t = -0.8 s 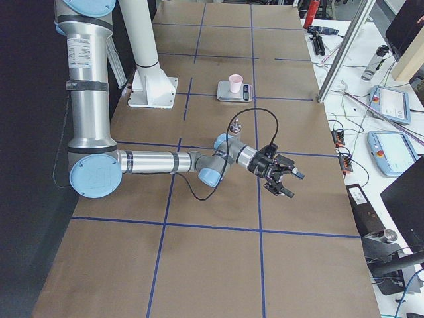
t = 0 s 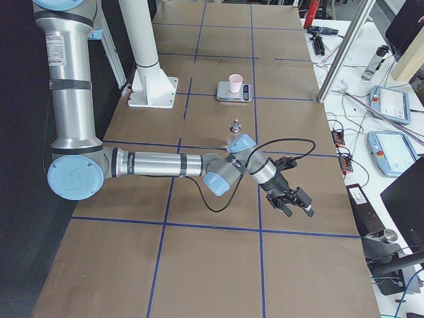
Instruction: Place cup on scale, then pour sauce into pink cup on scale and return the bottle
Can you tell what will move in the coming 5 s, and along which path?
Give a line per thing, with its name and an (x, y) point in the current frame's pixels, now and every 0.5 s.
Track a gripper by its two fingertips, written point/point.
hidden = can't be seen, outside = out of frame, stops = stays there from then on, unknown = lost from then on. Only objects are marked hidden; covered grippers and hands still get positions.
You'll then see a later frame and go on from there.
black two-finger gripper: (311, 215)/(290, 215) (296, 213)/(287, 207) (269, 214)/(265, 205) (250, 219)/(249, 207) (241, 226)/(241, 214) (233, 233)/(233, 220) (235, 232)/(234, 219) (236, 231)/(236, 218) (238, 230)/(237, 216) stops

